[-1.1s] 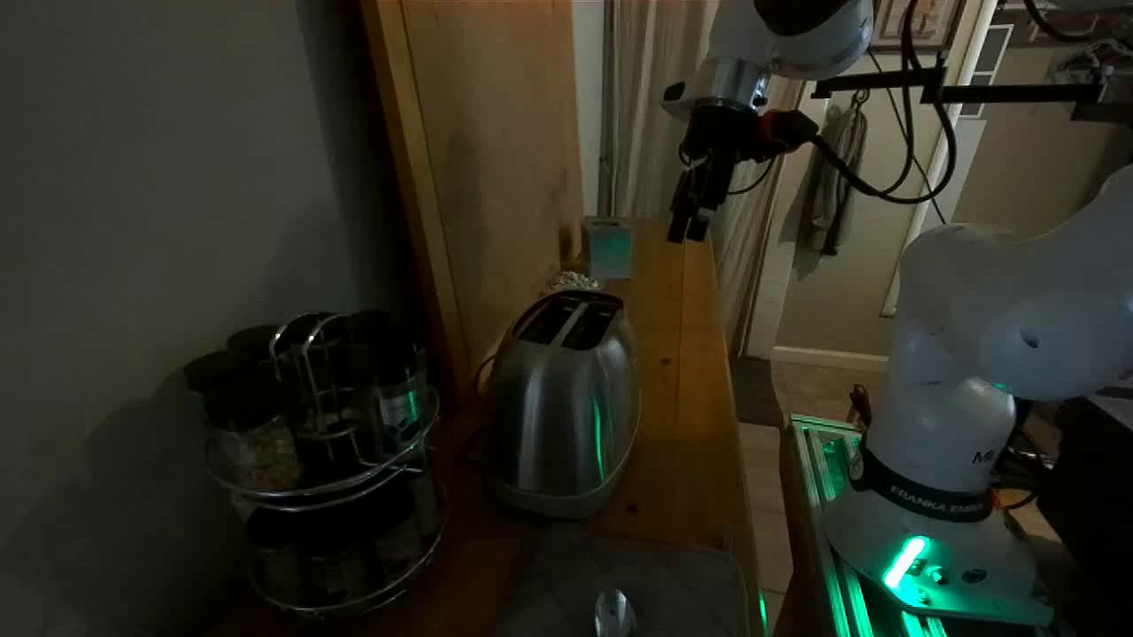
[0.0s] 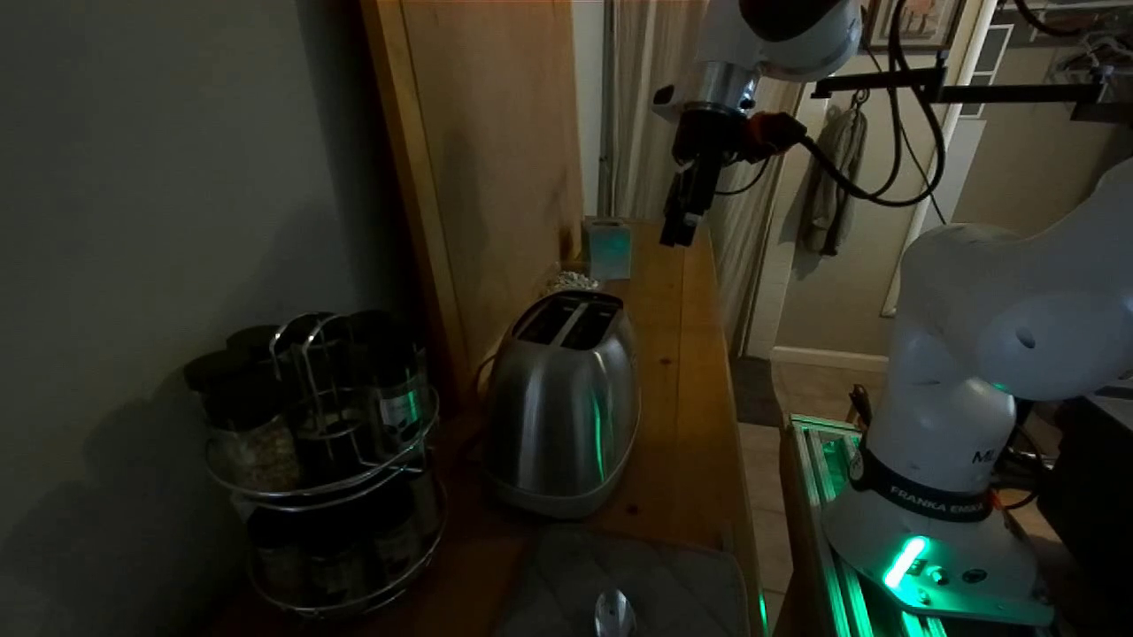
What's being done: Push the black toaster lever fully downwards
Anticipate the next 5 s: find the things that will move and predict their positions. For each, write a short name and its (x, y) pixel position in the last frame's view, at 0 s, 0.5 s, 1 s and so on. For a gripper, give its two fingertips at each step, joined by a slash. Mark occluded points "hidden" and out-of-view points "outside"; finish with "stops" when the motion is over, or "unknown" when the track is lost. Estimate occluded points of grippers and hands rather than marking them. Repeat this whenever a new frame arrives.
gripper: (668, 245)/(681, 245) (639, 255)/(642, 261) (618, 268)/(616, 270) (610, 278)/(610, 278) (605, 288)/(605, 288) (602, 297)/(602, 297) (603, 302)/(603, 302) (603, 309)/(603, 309) (604, 315)/(603, 315) (603, 320)/(603, 320) (603, 324)/(603, 324)

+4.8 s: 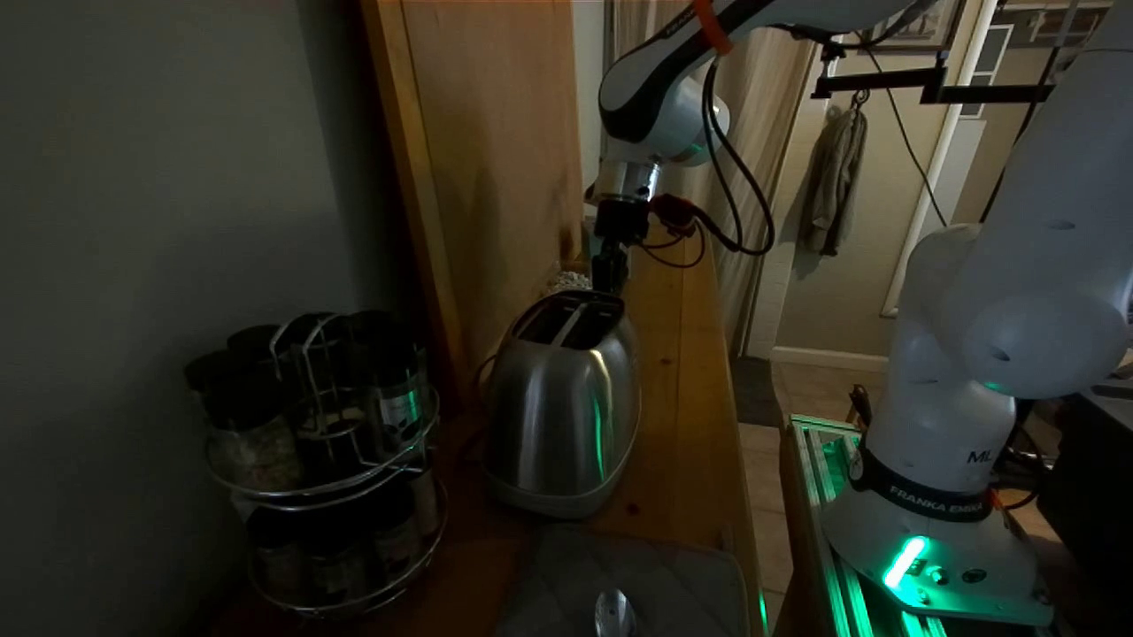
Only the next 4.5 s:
gripper: (603, 323)/(603, 323) (604, 326)/(603, 326) (605, 327)/(605, 327) (621, 354)/(621, 354) (620, 349)/(617, 349) (608, 304)/(602, 308) (594, 260)/(588, 266) (588, 233)/(577, 239) stops

